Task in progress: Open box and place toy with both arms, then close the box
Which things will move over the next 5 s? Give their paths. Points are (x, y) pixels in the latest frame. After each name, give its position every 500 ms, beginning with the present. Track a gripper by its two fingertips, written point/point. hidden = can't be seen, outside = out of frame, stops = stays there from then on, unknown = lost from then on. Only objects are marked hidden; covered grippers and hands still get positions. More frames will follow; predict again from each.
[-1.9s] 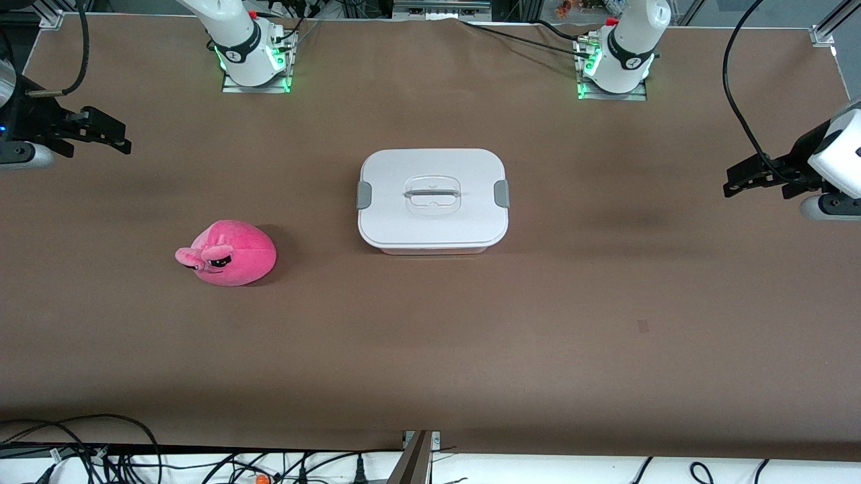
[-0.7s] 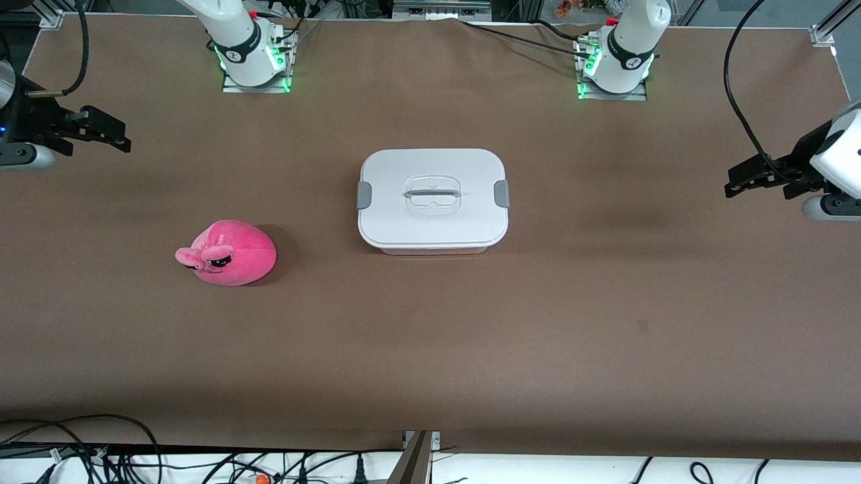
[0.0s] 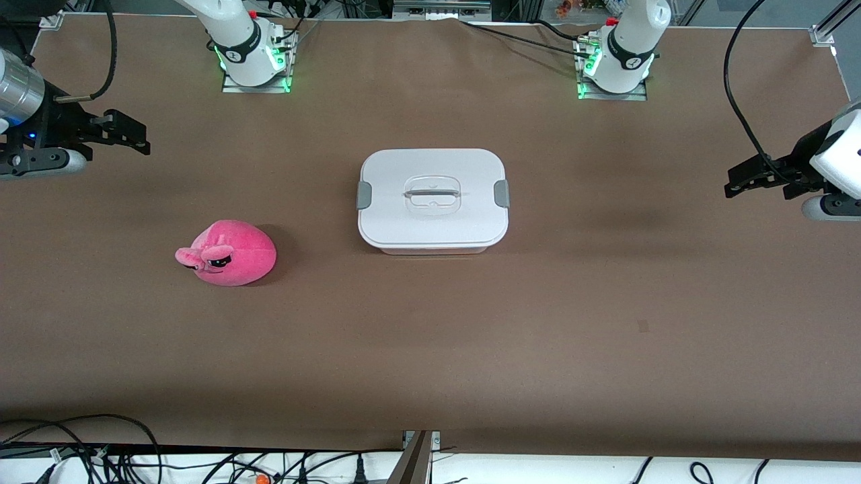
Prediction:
robot's left gripper: (729, 192)/(783, 193) (725, 192)/(780, 193) (713, 191)/(768, 194) (664, 183)/(718, 192) (608, 174)/(659, 190) (525, 151)/(567, 174) (454, 145)/(483, 177) (440, 151)/(452, 189) (431, 169)/(437, 206) stops
robot's right gripper: (93, 155)/(146, 150) (92, 155)/(145, 150) (93, 157)/(146, 152) (93, 157)/(146, 152) (93, 157)/(146, 152) (91, 158)/(144, 154) (95, 165)/(146, 161) (97, 181)/(149, 177) (99, 183)/(151, 180) (104, 187)/(154, 184) (125, 199)/(173, 195)

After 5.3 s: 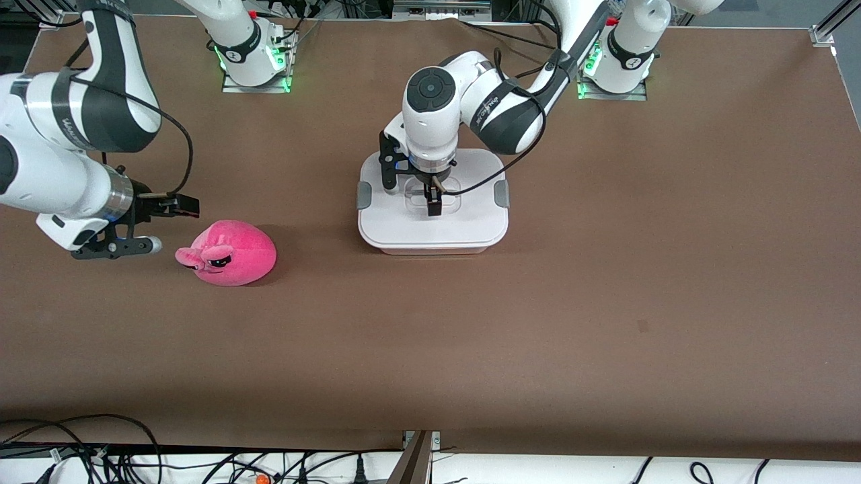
white box lid with handle: (432, 198) (432, 198) (433, 199) (450, 196) (526, 206) (639, 221) (701, 223) (722, 222) stops
pink plush toy: (229, 253) (229, 253) (229, 253) (229, 253) (230, 253) (227, 248) (261, 227) (328, 201) (384, 188) (401, 196) (405, 206)
robot's left gripper: (430, 176)/(433, 210) (433, 191)/(434, 201) (434, 190)/(434, 193) (444, 183)/(444, 185) (512, 187)/(513, 190) (652, 213)/(653, 217) (723, 214)/(724, 218) (734, 215)/(736, 219) stops
robot's right gripper: (150, 217)/(194, 213) (165, 225)/(207, 222) (186, 236)/(225, 233) (193, 240)/(230, 237) (204, 244)/(227, 242) (208, 238)/(211, 237) (227, 216)/(230, 215) (317, 179)/(320, 176) (387, 169)/(388, 166) (406, 176)/(407, 173) (408, 196)/(410, 192)

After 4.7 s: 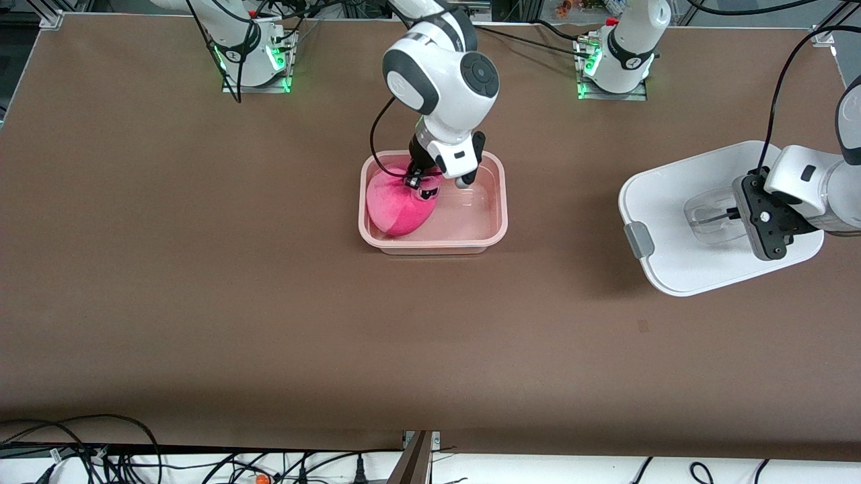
white box lid with handle: (721, 219) (721, 219) (714, 218) (685, 214) (626, 206) (529, 200) (470, 197) (441, 196) (435, 196) stops
pink plush toy: (401, 200) (408, 210) (440, 211) (442, 211) (443, 211) (443, 211) hidden hidden hidden hidden hidden
robot's left gripper: (734, 212)/(736, 216) (734, 212)/(735, 215) (728, 211)/(729, 215) (713, 209)/(713, 213) (639, 200)/(639, 204) (531, 191)/(531, 195) (470, 186)/(470, 189) (442, 187)/(441, 190) (436, 184)/(435, 187) (433, 188)/(433, 191) (434, 191)/(434, 194)
robot's right gripper: (407, 181)/(408, 178) (411, 204)/(416, 193) (436, 221)/(455, 195) (336, 249)/(377, 228) (201, 223)/(253, 212) (133, 170)/(182, 165) (122, 170)/(172, 164) (107, 169)/(160, 163) (99, 171)/(153, 167) stops

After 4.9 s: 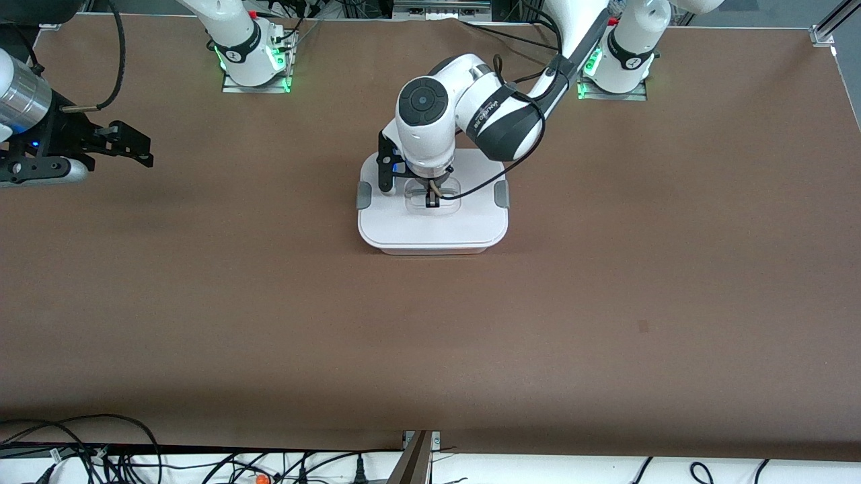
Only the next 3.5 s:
robot's left gripper: (434, 190)/(434, 193) (434, 192)/(434, 195) (450, 197)/(455, 224) (551, 210)/(576, 255) (648, 239)/(690, 280) (706, 239)/(758, 263) (734, 208)/(794, 221) (740, 181)/(798, 188)

